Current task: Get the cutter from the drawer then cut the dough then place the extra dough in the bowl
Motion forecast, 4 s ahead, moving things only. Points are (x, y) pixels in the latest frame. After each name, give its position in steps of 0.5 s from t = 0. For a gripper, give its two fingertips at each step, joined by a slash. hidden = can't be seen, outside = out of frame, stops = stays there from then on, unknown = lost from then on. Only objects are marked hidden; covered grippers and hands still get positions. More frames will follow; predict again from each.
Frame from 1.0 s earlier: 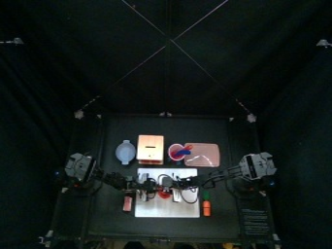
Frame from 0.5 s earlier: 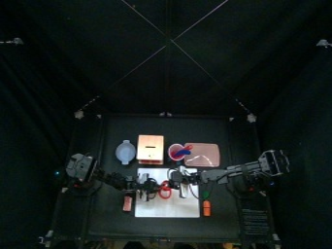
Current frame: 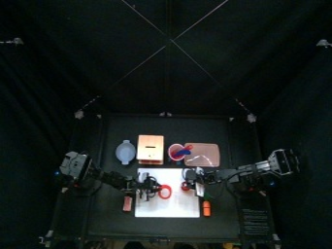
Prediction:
red dough ring: (165, 192) (165, 192) (165, 192) (164, 189) (158, 171) (131, 145) (126, 153) stops
robot's left gripper: (161, 182)/(161, 191) (162, 182)/(161, 192) (164, 180)/(163, 191) (164, 182)/(164, 189) (156, 165)/(156, 172) (127, 139)/(130, 145) (125, 147)/(128, 153) (125, 144)/(129, 153) (122, 143)/(128, 147)
robot's right gripper: (185, 188)/(184, 184) (182, 191)/(182, 181) (179, 191)/(179, 181) (179, 191)/(179, 181) (178, 191)/(178, 180) (176, 189)/(176, 178) (166, 181)/(165, 170) stops

